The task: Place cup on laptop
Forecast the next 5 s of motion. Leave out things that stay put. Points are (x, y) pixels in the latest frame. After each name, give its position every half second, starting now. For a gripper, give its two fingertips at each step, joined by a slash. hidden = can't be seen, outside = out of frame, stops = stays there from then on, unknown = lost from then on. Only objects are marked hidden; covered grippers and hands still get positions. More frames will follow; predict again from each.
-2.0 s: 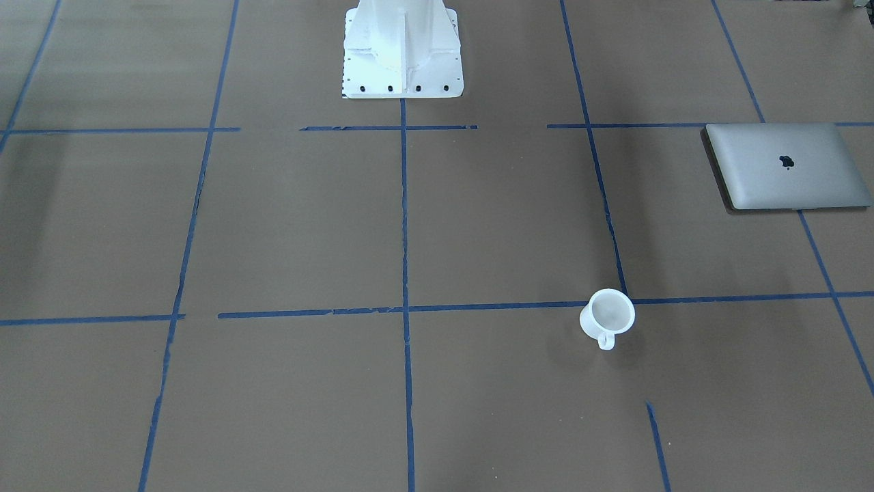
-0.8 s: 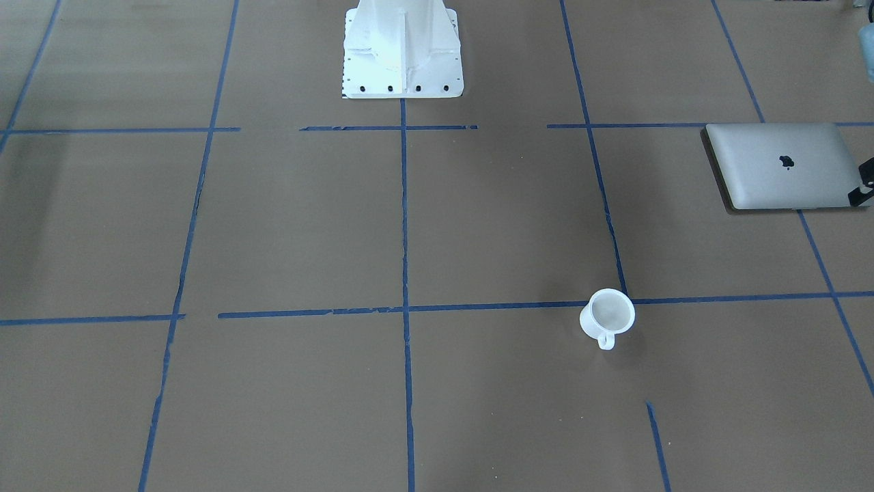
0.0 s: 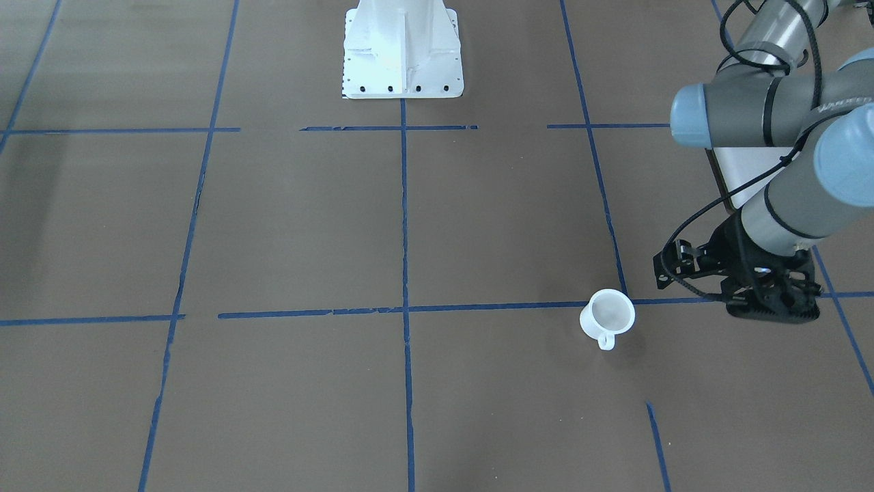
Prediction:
white cup: (608, 317) (608, 317) (608, 317) (608, 317) (620, 316) (640, 313) (659, 311) (710, 259) (769, 193) (800, 160) (806, 156)
robot's left gripper: (722, 290)/(662, 283) (680, 341)/(624, 336) (641, 345)/(590, 340) (625, 342)/(578, 337) (615, 344)/(585, 341) (606, 346)/(598, 345) (651, 356)/(642, 355) (735, 315)/(726, 314) (788, 231)/(779, 231) (810, 183)/(803, 183) (816, 184)/(810, 185)

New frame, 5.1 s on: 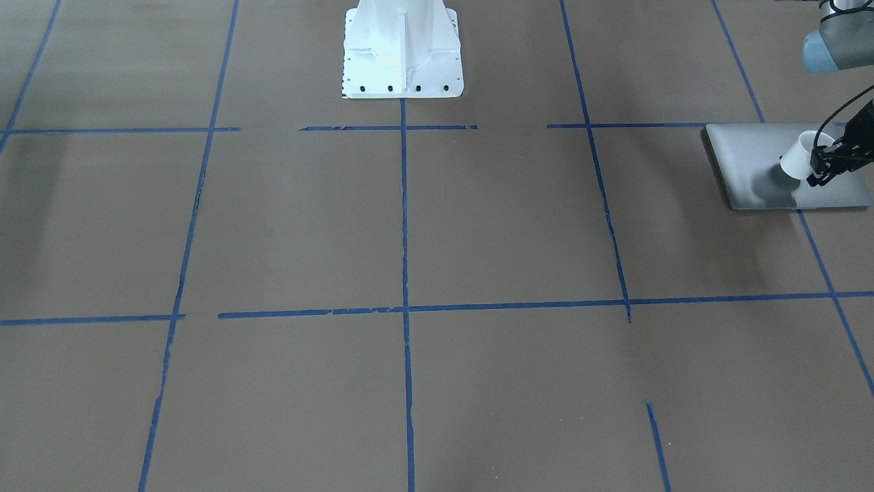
robot's left gripper: (817, 184)/(810, 184) (816, 182)/(810, 182) (815, 181)/(808, 181) (817, 179)/(802, 180) (829, 175)/(791, 176) (832, 192)/(790, 189) outside/(839, 209) outside outside stops

